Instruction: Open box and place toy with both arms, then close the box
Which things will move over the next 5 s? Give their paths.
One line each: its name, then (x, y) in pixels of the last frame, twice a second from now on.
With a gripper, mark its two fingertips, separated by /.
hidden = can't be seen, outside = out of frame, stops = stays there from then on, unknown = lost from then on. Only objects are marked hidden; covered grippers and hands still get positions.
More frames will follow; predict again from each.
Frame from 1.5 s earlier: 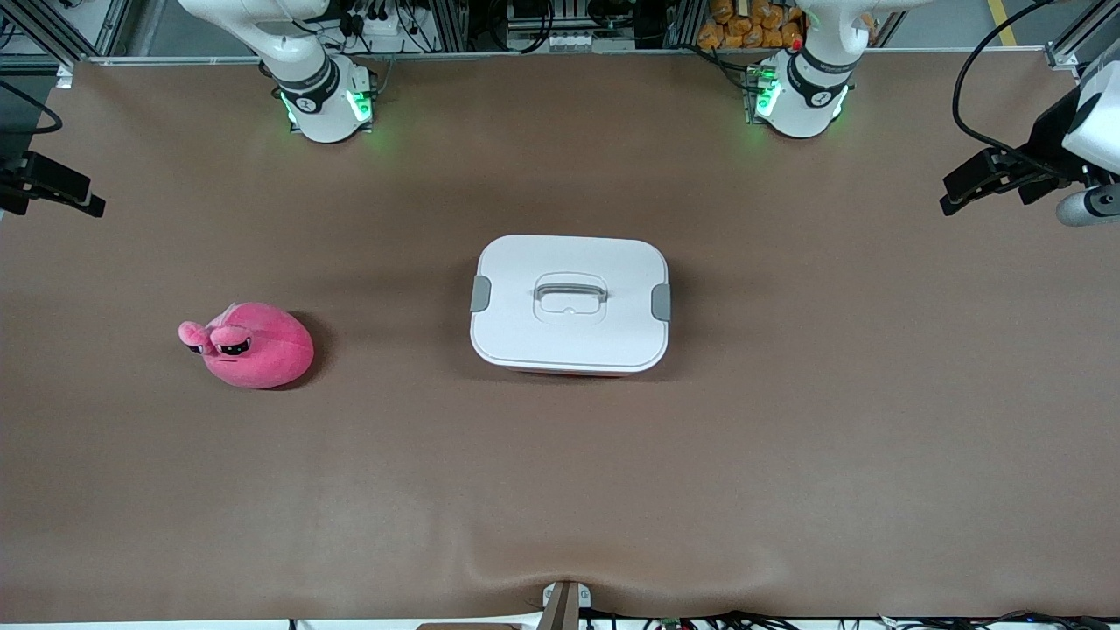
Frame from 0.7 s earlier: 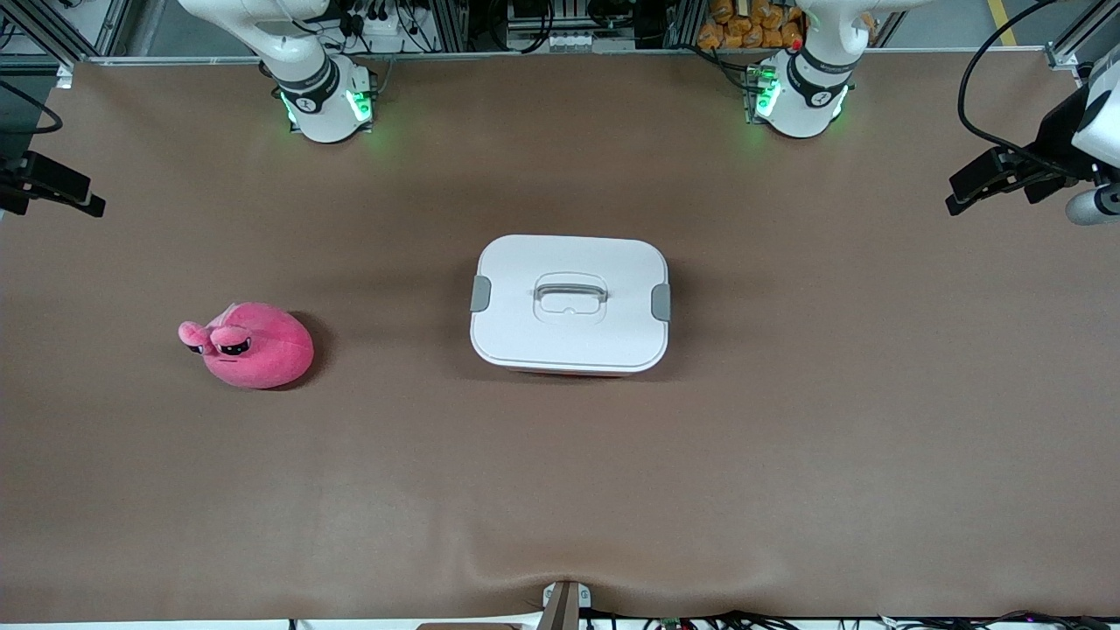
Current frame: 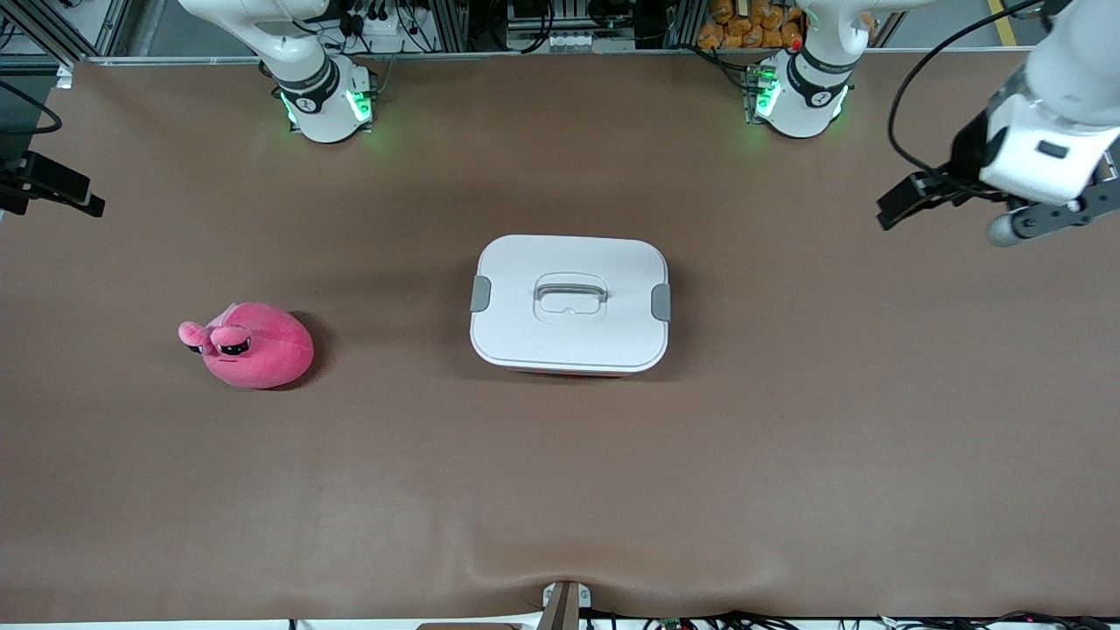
robot's left gripper: (892, 227)/(959, 205) (821, 242)/(881, 213) (737, 263)/(785, 225) (663, 271)/(699, 227) (617, 285)/(639, 236) (602, 301)/(608, 249) (594, 306)/(592, 257) (581, 300)/(580, 256) (578, 295)/(577, 262) (574, 284)/(573, 275) (573, 283)/(573, 280)
robot's right gripper: (28, 207)/(99, 209) (28, 207)/(99, 209) (28, 207)/(99, 209) (28, 207)/(99, 209) (28, 207)/(99, 209) (28, 207)/(99, 210) (29, 208)/(100, 210) (32, 209)/(102, 211) (56, 218)/(124, 219) (81, 232)/(146, 233) (113, 250)/(177, 244)

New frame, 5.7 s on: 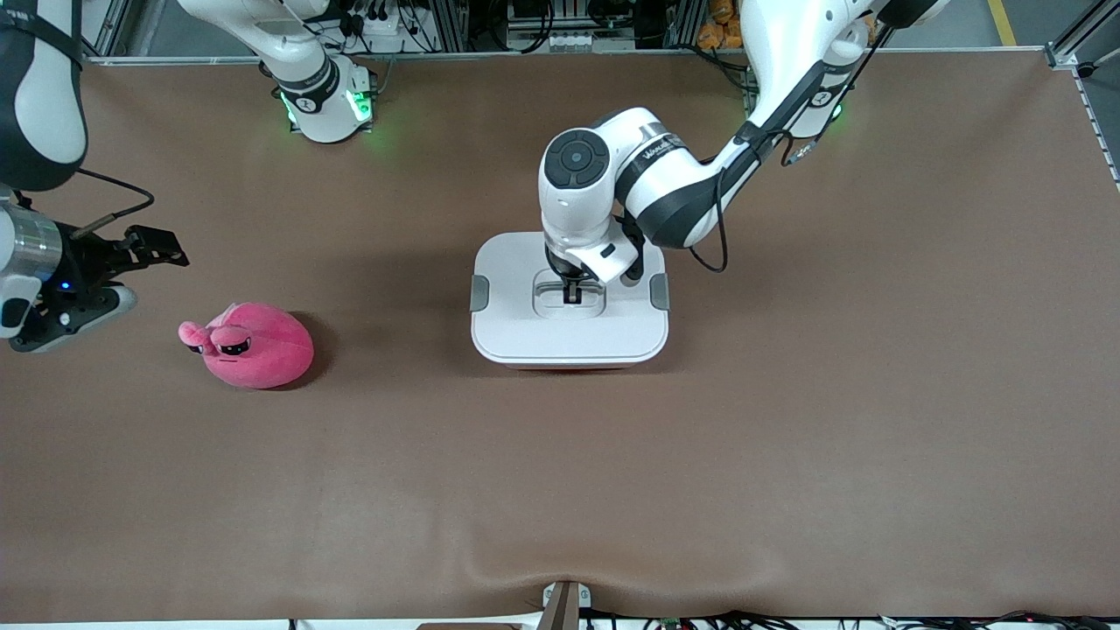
white box lid with grey handle: (571, 297) (567, 297) (565, 298) (564, 300) (582, 305) (638, 317) (710, 336) (758, 346) (785, 345) (812, 343) (821, 341)
robot's left gripper: (573, 284)/(573, 281) (571, 284)/(571, 281) (569, 286)/(569, 282) (567, 285)/(568, 281) (578, 287)/(579, 283) (648, 302)/(649, 298) (719, 324)/(720, 319) (776, 337)/(776, 333) (823, 339)/(823, 335) stops
robot's right gripper: (126, 288)/(182, 259) (133, 312)/(181, 270) (155, 337)/(193, 289) (173, 354)/(200, 303) (189, 364)/(211, 313) (196, 365)/(216, 316) (212, 359)/(230, 311) (215, 363)/(235, 316) (224, 360)/(243, 315) (232, 349)/(241, 329) (239, 339)/(241, 333)

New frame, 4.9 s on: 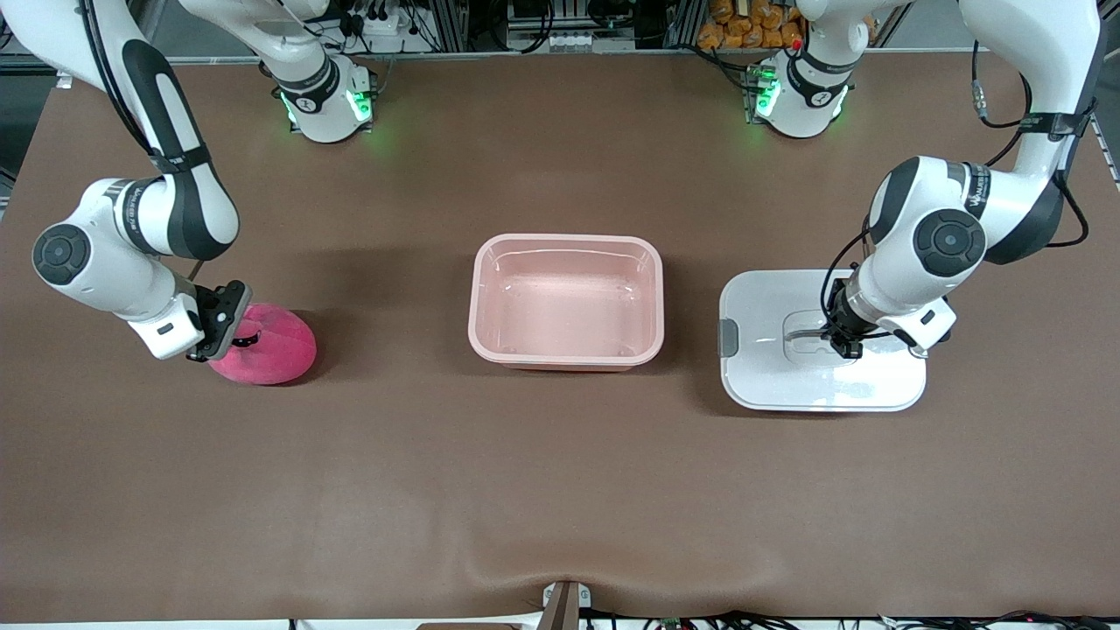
pink plush toy: (257, 343) (262, 334) (268, 322) (287, 305) (323, 292) (364, 281) (404, 272) (441, 275) (477, 279) (511, 283) (516, 293)
robot's right gripper: (238, 341)/(241, 335) (240, 331)/(242, 326) (241, 319)/(244, 314) (263, 302)/(266, 297) (295, 287)/(299, 283) (344, 274)/(348, 271) (384, 259)/(390, 257) (426, 244)/(432, 243) (477, 247)/(483, 247) (507, 252)/(513, 253) (517, 261)/(523, 262)

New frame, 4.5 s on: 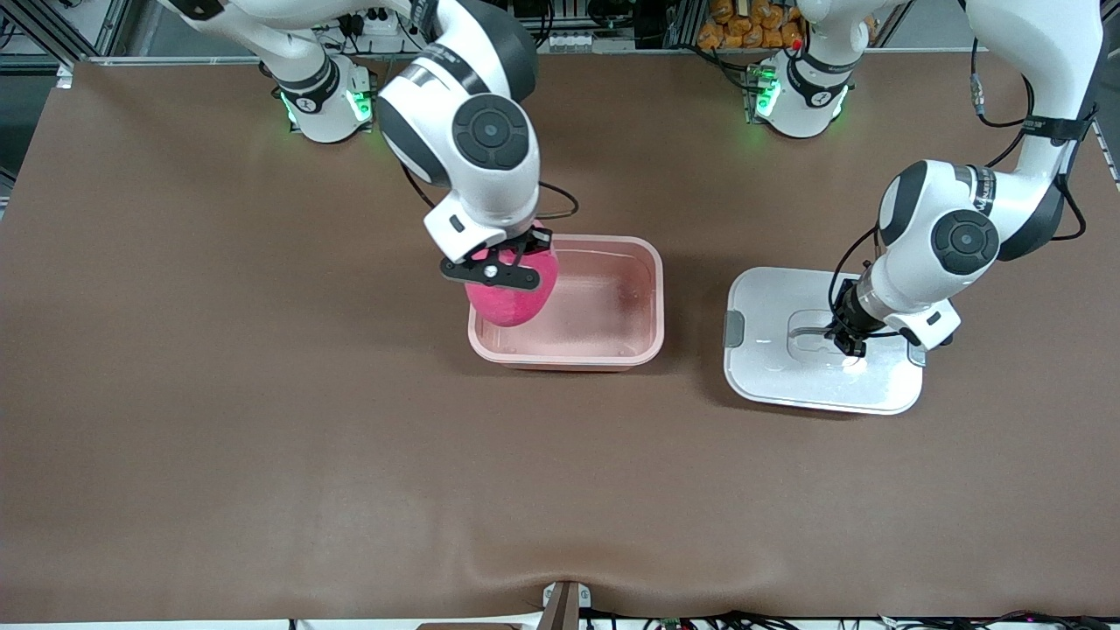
pink plush toy: (511, 282) (515, 292) (520, 303) (530, 309) (540, 315) (551, 321) (561, 322) (565, 322) (572, 322) stops
robot's right gripper: (504, 252)/(510, 252) (517, 260)/(523, 261) (518, 271)/(523, 273) (530, 280)/(536, 281) (548, 293)/(553, 294) (552, 299)/(557, 301) (561, 301)/(577, 306) (565, 303)/(612, 318) (581, 308)/(626, 326) (588, 309)/(633, 329) (600, 310)/(643, 333)

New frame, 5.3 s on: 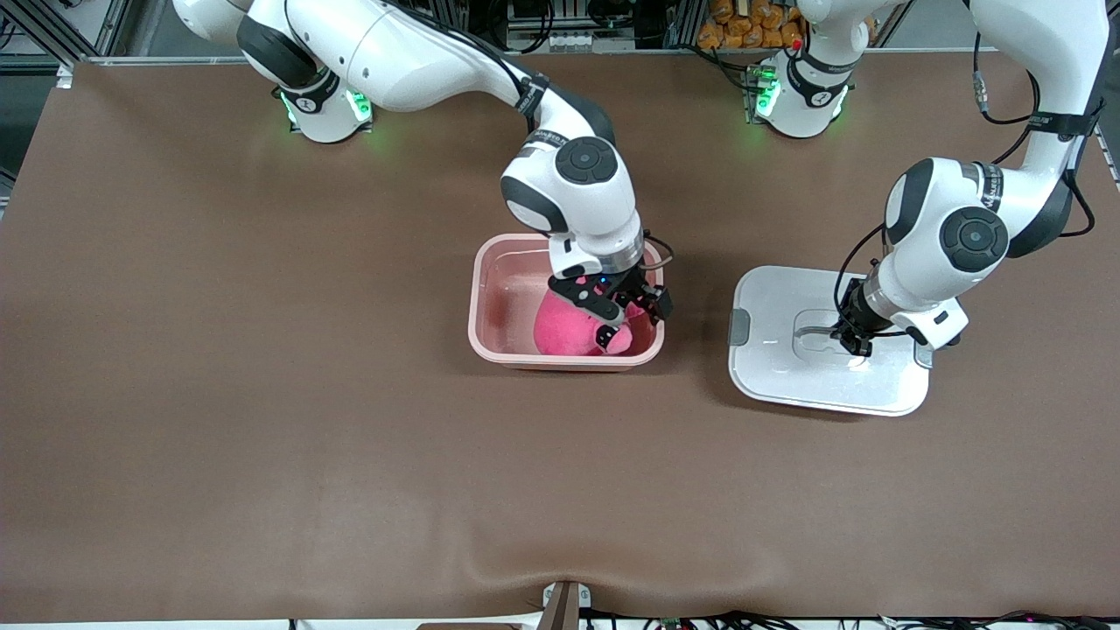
white box lid with grey handle: (829, 341) (830, 339) (831, 337) (830, 334) (826, 329) (793, 318) (747, 304) (690, 284) (646, 272) (612, 269) (592, 274)
robot's left gripper: (841, 333)/(841, 329) (841, 333)/(841, 329) (843, 331)/(844, 327) (843, 327)/(843, 323) (841, 322)/(841, 318) (816, 310)/(816, 306) (757, 292)/(758, 287) (699, 267)/(700, 263) (649, 248)/(649, 244) (616, 257)/(616, 253) (596, 254)/(596, 250)
robot's right gripper: (613, 299)/(656, 321) (617, 285)/(660, 306) (612, 274)/(657, 298) (599, 278)/(643, 303) (573, 278)/(618, 308) (497, 282)/(542, 318) (422, 276)/(474, 309) (320, 273)/(383, 296) (238, 269)/(308, 278) (111, 250)/(188, 249) (43, 226)/(125, 223)

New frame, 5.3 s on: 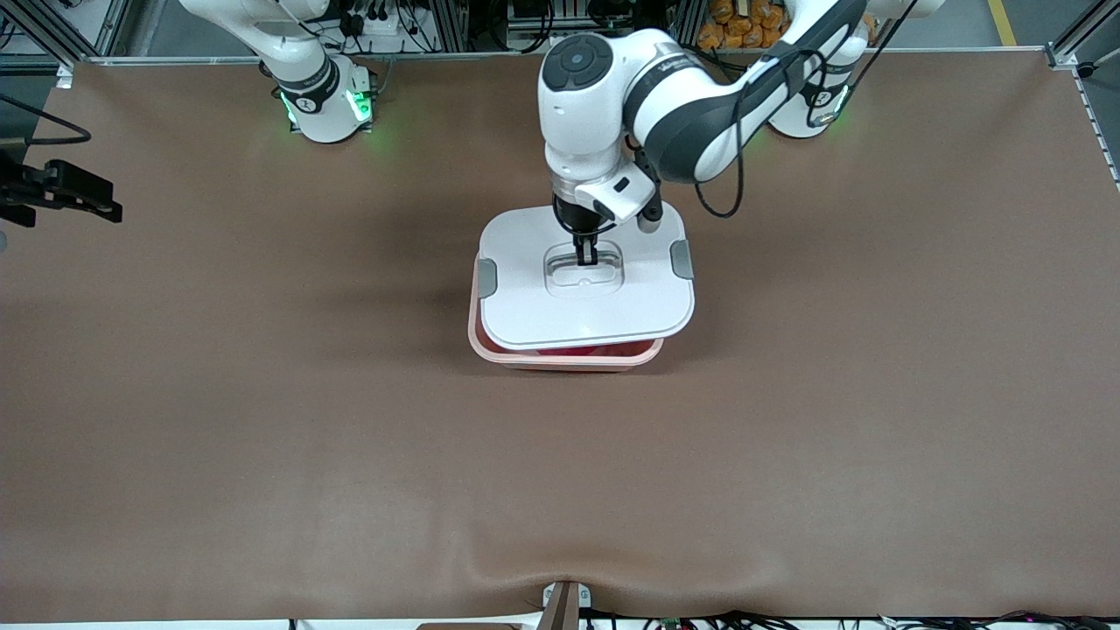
white box lid with grey handle: (585, 277) (574, 280) (573, 287) (572, 294) stops
robot's left gripper: (587, 257)/(587, 253) (576, 262)/(575, 258) (571, 270)/(571, 267) (572, 276)/(572, 273) stops
robot's right gripper: (37, 218)/(117, 213) (39, 200)/(116, 195) (40, 193)/(116, 188) (18, 185)/(98, 180) (8, 182)/(88, 179) (10, 182)/(89, 179) (11, 181)/(91, 178) stops

